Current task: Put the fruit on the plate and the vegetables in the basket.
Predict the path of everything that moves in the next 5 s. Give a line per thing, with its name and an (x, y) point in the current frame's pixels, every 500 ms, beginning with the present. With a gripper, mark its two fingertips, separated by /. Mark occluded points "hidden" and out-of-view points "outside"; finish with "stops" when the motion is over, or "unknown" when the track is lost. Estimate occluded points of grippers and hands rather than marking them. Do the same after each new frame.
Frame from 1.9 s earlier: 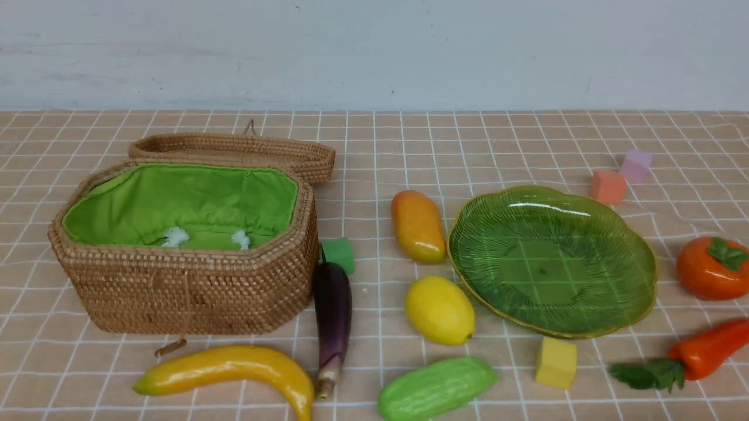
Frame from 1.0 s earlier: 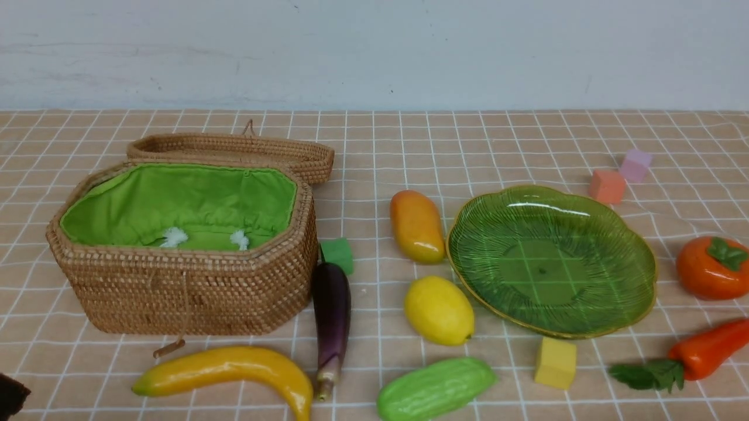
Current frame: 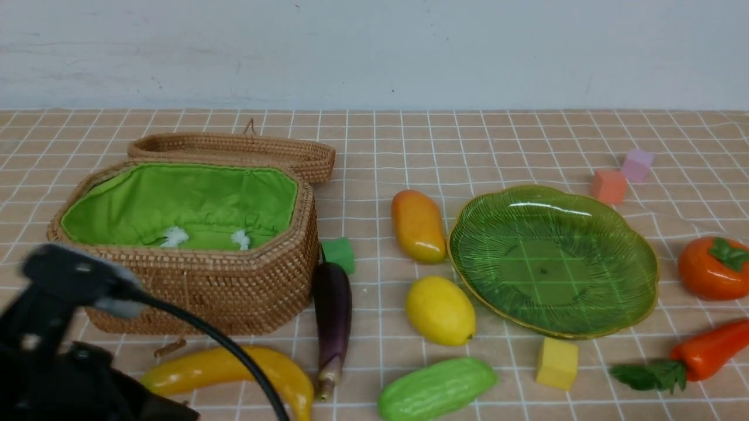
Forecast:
yellow banana: (235, 370) (230, 373) (249, 364) (365, 299) (507, 253) (552, 254) (529, 254) stops
purple eggplant: (332, 324) (332, 324) (332, 324) (334, 323) (336, 323) (336, 323) (336, 323) (336, 323) (337, 323) (346, 306) (364, 227)
robot's left gripper: outside (282, 363)/(290, 409) (292, 367)/(290, 399) (298, 295)/(308, 332) (543, 222)/(560, 248) (583, 219)/(602, 247) (584, 209)/(617, 229) (415, 290)/(415, 290) (323, 319)/(369, 331) (331, 343)/(359, 350) (338, 255)/(367, 273)

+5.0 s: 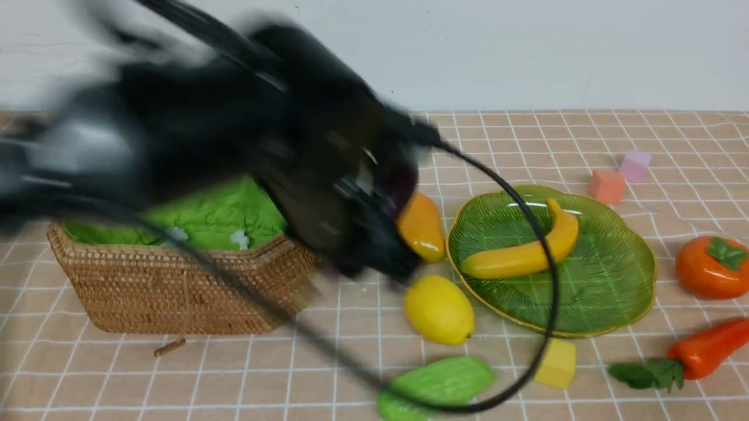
purple eggplant: (364, 227) (217, 198) hidden hidden hidden hidden hidden hidden hidden hidden hidden
green cucumber: (435, 389) (435, 389) (435, 389) (434, 389) (405, 351) (222, 163) (211, 194) (200, 226) (194, 243) stops
yellow lemon: (440, 310) (440, 310) (440, 310) (440, 310) (440, 310) (440, 310) (440, 310) (440, 310) (440, 313) (439, 321) (439, 329)
robot's left gripper: (338, 255)/(367, 273) (147, 190)/(153, 221) (173, 164)/(201, 208) (395, 363)/(417, 399) (374, 386)/outside (165, 170)/(191, 206) (160, 168)/(206, 202) (190, 291)/(191, 291) (100, 361)/(100, 361) stops
robot's right gripper: outside outside outside outside outside outside outside (571, 316)/(573, 315) (429, 307)/(463, 284) (404, 310)/(445, 280) (396, 324)/(436, 294)

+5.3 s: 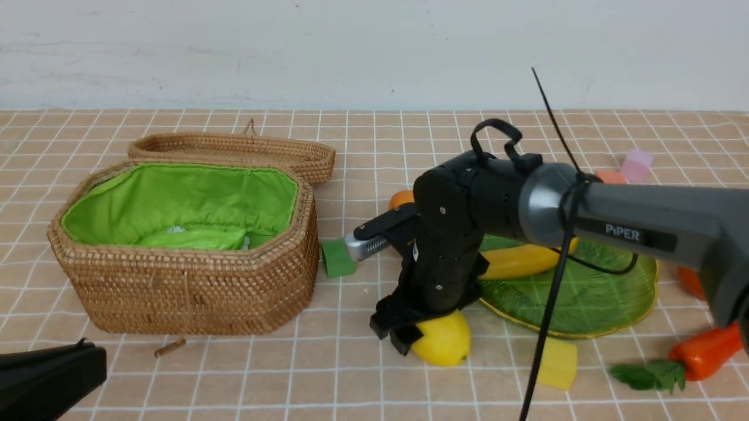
yellow lemon: (439, 333) (531, 299) (606, 272) (589, 286) (591, 284) (586, 284) (586, 285) (596, 281) (606, 276) (614, 272) (615, 268)
orange mango: (418, 226) (418, 226) (418, 226) (418, 226) (418, 225) (454, 201) (540, 147) (553, 221) (551, 287) (555, 292) (558, 289)
robot's left gripper: (98, 361)/(98, 361) (98, 355)/(98, 355) (99, 351)/(99, 352) (97, 341)/(97, 341) (104, 355)/(104, 355) (106, 354)/(106, 354) (106, 351)/(107, 351) (109, 348)/(110, 349) stops
robot's right gripper: (398, 348)/(436, 321) (494, 235)/(543, 220) (571, 253)/(631, 256) (428, 175)/(470, 171) (399, 208)/(442, 201) (389, 222)/(427, 218) (477, 135)/(525, 123) (522, 271)/(567, 263) (546, 220)/(604, 211) (732, 239)/outside (708, 252)/(748, 288)

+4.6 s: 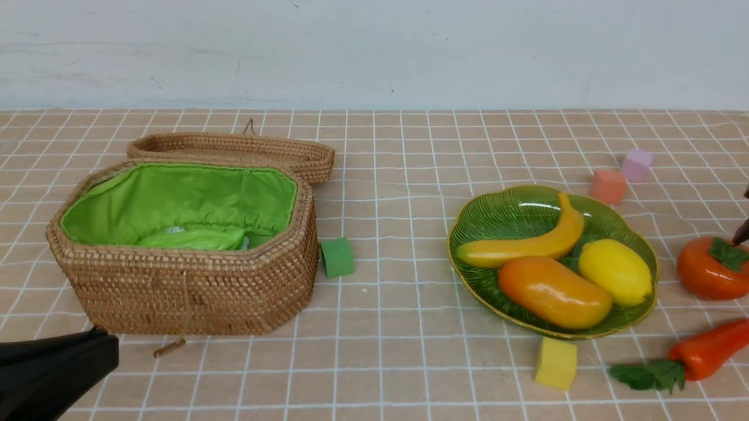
orange persimmon: (714, 268) (707, 263) (699, 253) (682, 214) (554, 209) (540, 216) stops
carrot with green leaves: (700, 353) (700, 353) (700, 353) (700, 353) (700, 353) (700, 353) (700, 353) (696, 360) (692, 368) (508, 232) (251, 125)
robot's left gripper: (111, 348)/(112, 349) (111, 345)/(112, 345) (111, 345)/(112, 346) (111, 345)/(112, 345) (111, 343)/(112, 344) (111, 348)/(113, 349) (116, 353)/(118, 355) (116, 348)/(119, 350) (116, 348)/(119, 351) (115, 342)/(118, 344) outside
robot's right gripper: (736, 239)/outside (704, 250)/(743, 285) (697, 243)/(724, 267) (713, 214)/(743, 235) (532, 178)/(566, 188) (610, 170)/(647, 173) (726, 355)/(735, 308) (707, 382)/(700, 333) (700, 392)/(694, 361) (564, 273)/(574, 243) (201, 123)/(226, 98)

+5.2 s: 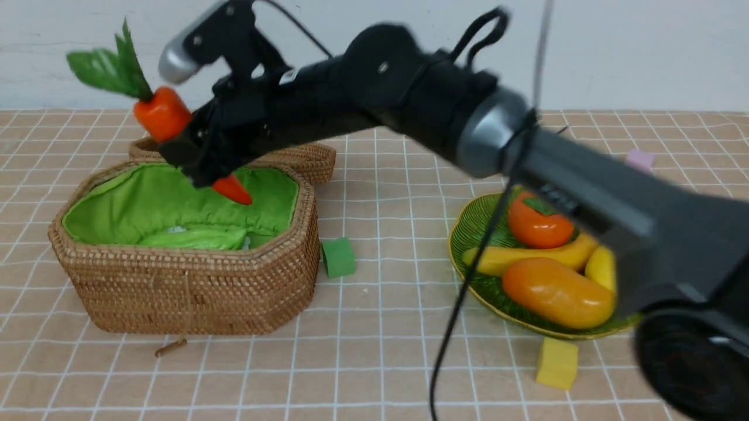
carrot with green leaves: (161, 116) (194, 246) stops
robot's left gripper: outside outside outside (10, 371)/(10, 372) (9, 371)/(10, 372) (10, 374)/(12, 375) (10, 374)/(13, 376) (10, 374)/(14, 376) outside outside outside
robot's right gripper: (169, 145)/(191, 121) (274, 149)/(315, 118) (553, 188)/(554, 188) (674, 411)/(676, 410) (698, 383)/(698, 383) outside outside stops

